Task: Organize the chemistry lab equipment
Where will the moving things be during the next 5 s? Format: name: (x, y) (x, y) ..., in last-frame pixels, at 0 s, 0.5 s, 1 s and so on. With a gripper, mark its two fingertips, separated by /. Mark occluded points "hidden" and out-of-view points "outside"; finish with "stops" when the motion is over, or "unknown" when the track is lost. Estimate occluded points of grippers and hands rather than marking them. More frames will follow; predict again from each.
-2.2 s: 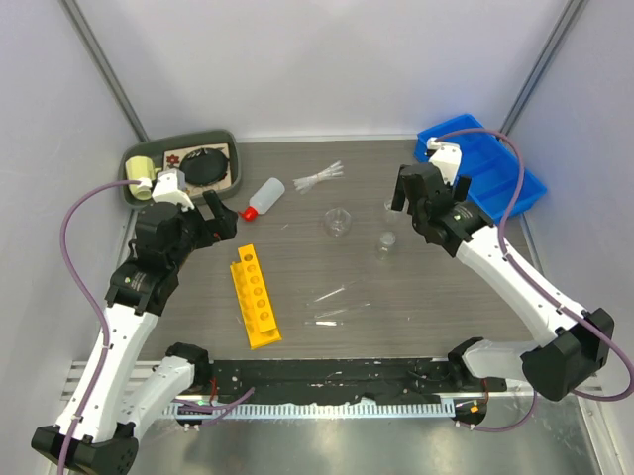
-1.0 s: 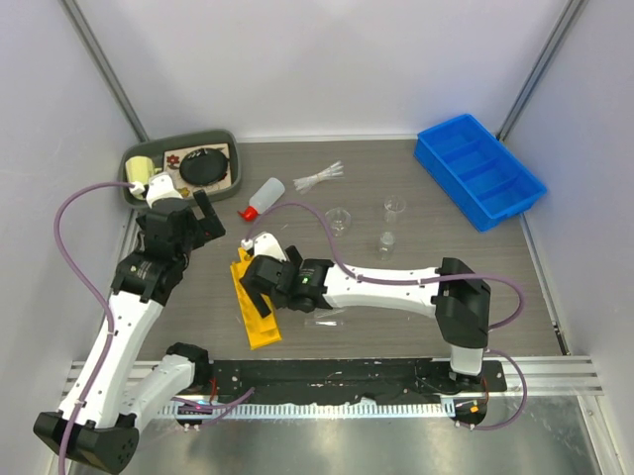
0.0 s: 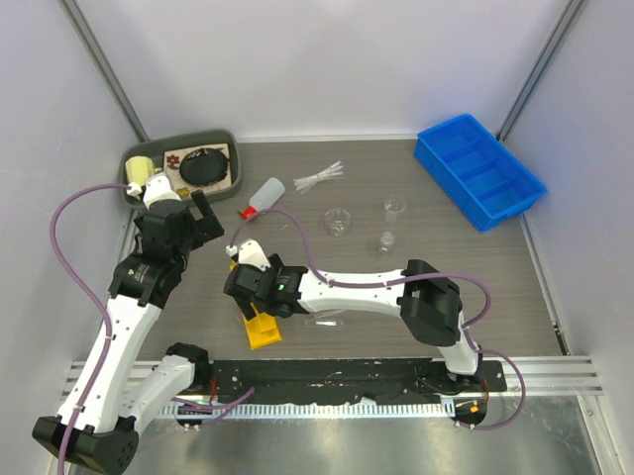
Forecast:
yellow test tube rack: (256, 297) (257, 296) (269, 283) (328, 256) (408, 257) (442, 252) (439, 246) stops
robot's left gripper: (177, 232)/(213, 216) (177, 232)/(213, 216) (176, 231)/(212, 216) (178, 231)/(214, 216) (182, 231)/(217, 217) (186, 231)/(221, 217) (188, 231)/(223, 217) (215, 227)/(250, 222) (279, 245)/(311, 260) (301, 258)/(328, 278) (315, 270)/(338, 289)
robot's right gripper: (252, 303)/(279, 286) (258, 299)/(272, 290) (263, 289)/(277, 281) (366, 219)/(384, 219) (444, 245)/(461, 250) (445, 249)/(460, 255) (436, 244)/(460, 252) (444, 212)/(476, 224) (387, 229)/(421, 229) (379, 256)/(412, 253) (384, 265)/(416, 261)

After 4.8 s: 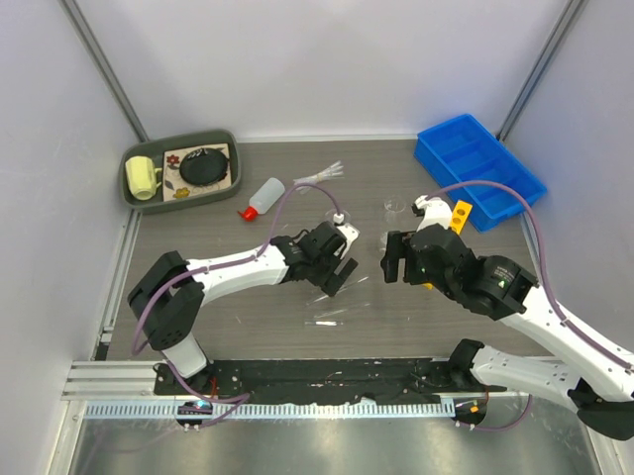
long glass test tube: (338, 291) (338, 291) (336, 288) (328, 288) (331, 282) (325, 297) (318, 308) (321, 309) (333, 297) (381, 236) (446, 198)
robot's left gripper: (312, 266)/(336, 286) (316, 279)/(337, 297) (321, 288)/(330, 296) (321, 293)/(322, 294) (322, 284)/(324, 285) (316, 311)/(317, 313) (312, 315)/(312, 317) (312, 316)/(313, 318) (301, 288)/(317, 312) (283, 267)/(306, 288) (281, 268)/(303, 290)
robot's right gripper: (383, 263)/(416, 259) (383, 269)/(415, 265) (382, 271)/(414, 267) (385, 271)/(416, 268) (374, 280)/(403, 273) (339, 291)/(358, 278) (329, 287)/(341, 277) (334, 285)/(339, 281) (339, 279)/(344, 276) (379, 207)/(387, 207) (463, 163)/(471, 166)

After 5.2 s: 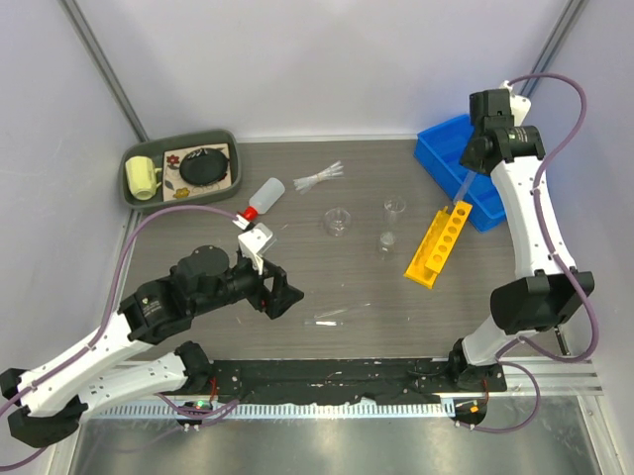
long glass test tube: (466, 186) (473, 188) (472, 195) (467, 203) (466, 208) stops
robot's left gripper: (281, 271)/(303, 293) (282, 274)/(303, 297) (282, 274)/(303, 297) (282, 274)/(303, 297) (283, 275)/(304, 297) (292, 280)/(313, 300) (322, 297)/(342, 319) (338, 299)/(356, 322) (349, 297)/(366, 319) (336, 297)/(351, 316) (339, 304)/(342, 307)
robot's right gripper: (474, 165)/(481, 168) (481, 170)/(489, 173) (477, 180)/(484, 182) (469, 196)/(476, 198) (467, 196)/(478, 200) (468, 188)/(496, 200) (443, 193)/(476, 201) (441, 217)/(473, 223) (442, 227)/(474, 231) (437, 231)/(469, 234) (437, 232)/(466, 235)

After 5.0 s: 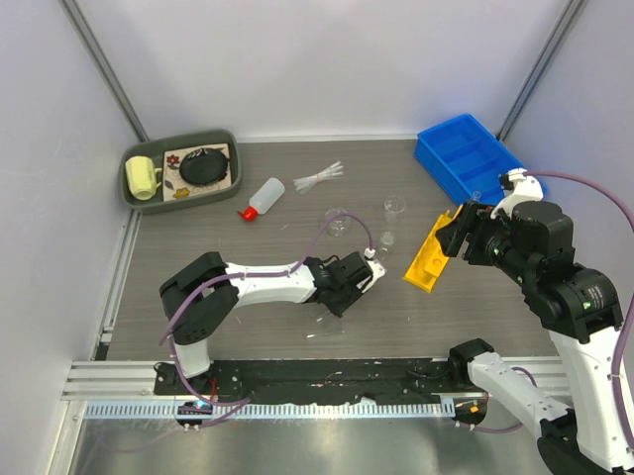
long glass test tube: (342, 306) (342, 296) (343, 287) (336, 290) (329, 293) (328, 296) (328, 296) (334, 289) (372, 253) (437, 207) (460, 204)
short glass test tube: (326, 333) (329, 350) (332, 365) (334, 371) stops
robot's left gripper: (339, 304)/(342, 307) (339, 295)/(341, 299) (348, 284)/(351, 288) (333, 289)/(335, 293) (329, 293)/(331, 297) (330, 293)/(332, 297) (330, 294)/(331, 298) (324, 280)/(336, 306) (313, 266)/(335, 300) (307, 266)/(329, 299) (307, 268)/(329, 301)
robot's right gripper: (437, 232)/(466, 235) (436, 233)/(464, 236) (431, 240)/(458, 241) (398, 239)/(419, 237) (358, 255)/(375, 251) (342, 278)/(356, 272) (340, 277)/(345, 275) (342, 274)/(346, 272) (371, 226)/(378, 225) (443, 194)/(450, 195) (467, 193)/(473, 195)

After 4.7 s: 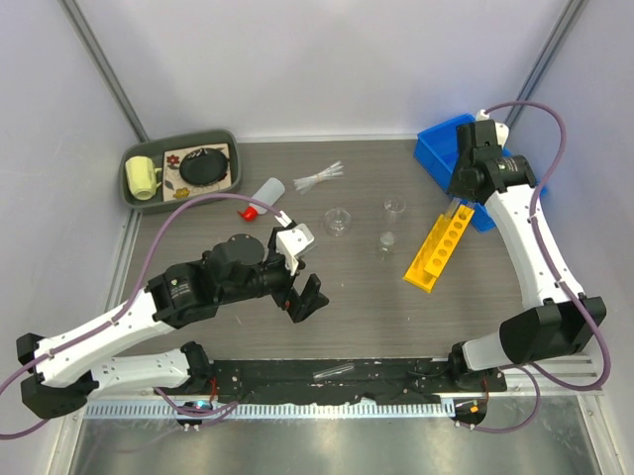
long glass test tube: (455, 204) (466, 205) (462, 208) (457, 215) (455, 220) (455, 222) (455, 223) hidden hidden hidden hidden
robot's left gripper: (306, 266)/(328, 299) (307, 269)/(329, 302) (307, 269)/(329, 302) (308, 269)/(329, 303) (308, 269)/(329, 303) (315, 275)/(337, 307) (327, 315)/(345, 349) (323, 342)/(342, 376) (312, 351)/(330, 381) (313, 359)/(329, 385) (320, 371)/(327, 383)
robot's right gripper: (458, 192)/(464, 193) (469, 197)/(476, 200) (466, 202)/(473, 204) (462, 213)/(468, 216) (460, 218)/(466, 221) (455, 214)/(481, 224) (441, 208)/(471, 217) (429, 223)/(459, 228) (428, 227)/(458, 233) (424, 234)/(453, 239) (422, 240)/(450, 244)

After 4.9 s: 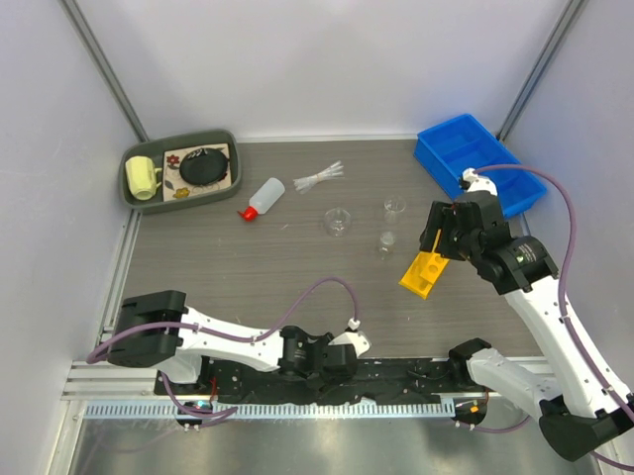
short glass test tube: hidden hidden (353, 332) (358, 343) (371, 341) (380, 325) (383, 313) (383, 307) (383, 295) (389, 269) (412, 233)
robot's left gripper: (316, 367)/(327, 384) (323, 371)/(327, 378) (336, 343)/(341, 350) (342, 346)/(345, 354) (357, 349)/(359, 357) (368, 328)/(370, 335) (367, 318)/(369, 325) (369, 312)/(371, 319) (364, 292)/(372, 314) (337, 262)/(362, 284) (301, 276)/(329, 293)
robot's right gripper: (423, 238)/(451, 243) (421, 240)/(448, 245) (405, 248)/(431, 251) (382, 285)/(397, 284) (383, 299)/(394, 299) (382, 301)/(394, 301) (380, 296)/(390, 296) (380, 294)/(387, 294) (380, 290)/(385, 290) (385, 260)/(392, 261) (414, 217)/(422, 218)

